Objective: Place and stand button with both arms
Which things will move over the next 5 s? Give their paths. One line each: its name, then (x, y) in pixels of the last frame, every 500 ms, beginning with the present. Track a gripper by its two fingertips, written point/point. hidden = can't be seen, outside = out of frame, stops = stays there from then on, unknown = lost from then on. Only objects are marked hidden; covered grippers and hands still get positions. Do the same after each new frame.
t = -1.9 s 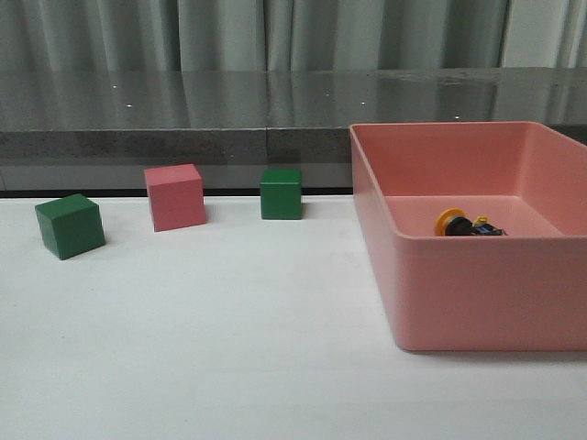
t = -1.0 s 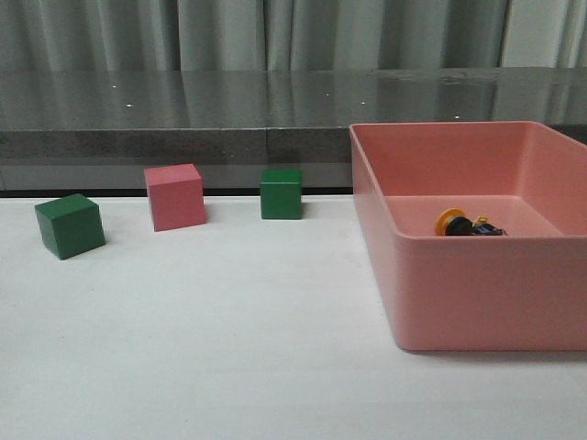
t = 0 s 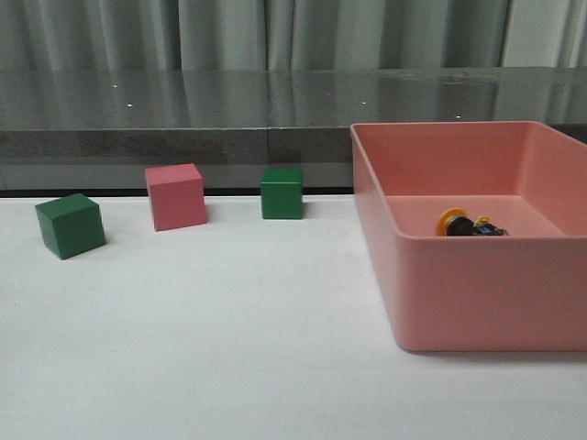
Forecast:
yellow-capped push button: (471, 228) (471, 228) (471, 228) (471, 228) (406, 134) (331, 123) (243, 237) (207, 288) stops
robot's right gripper: outside (526, 102)/(582, 94) (471, 188)/(530, 175) (461, 256)/(503, 244) (455, 172)/(480, 166) (287, 120)/(298, 101) (217, 269)/(223, 243) (214, 303)/(224, 263) (252, 131)/(266, 117) outside outside

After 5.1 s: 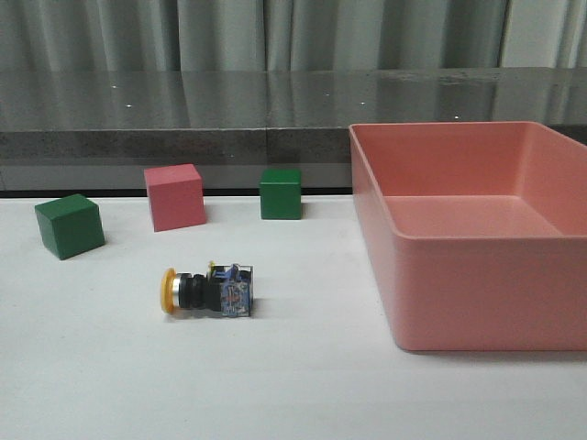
robot's left gripper: outside outside outside outside outside (78, 116)/(124, 142) (80, 137)/(124, 163) (125, 140)/(164, 172) (133, 138)/(170, 172) (157, 118)/(182, 148) (144, 114)/(158, 127)

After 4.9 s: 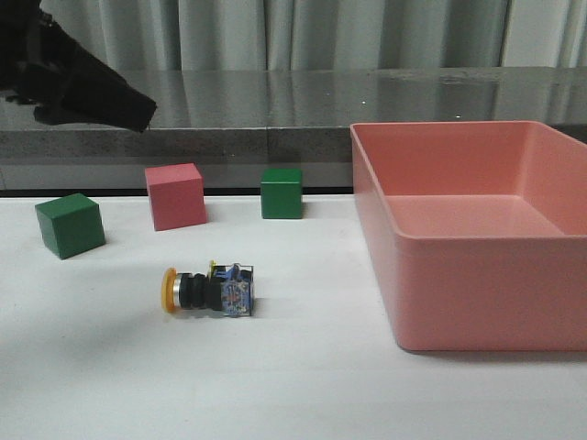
yellow-capped push button: (207, 291) (207, 291) (207, 291) (207, 291) (209, 288) (174, 189) (138, 170) (162, 223) (160, 240) (160, 258) (160, 259)
robot's left gripper: (135, 97)/(155, 112) (169, 183)/(170, 205) (174, 233)/(169, 266) (204, 275)/(202, 310) (206, 285)/(205, 304) (165, 175)/(162, 197) (129, 150)/(111, 172) (173, 202)/(149, 222) (173, 217)/(148, 236) (174, 237)/(149, 257) (180, 236)/(138, 269)

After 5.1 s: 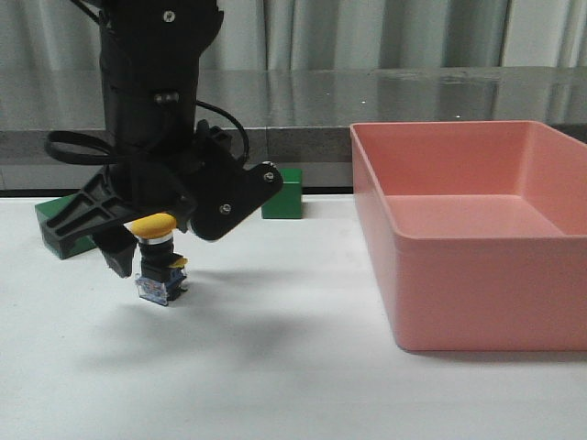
robot's left gripper: (180, 235)/(135, 270) (125, 148)/(85, 184) outside outside outside outside outside outside outside stops

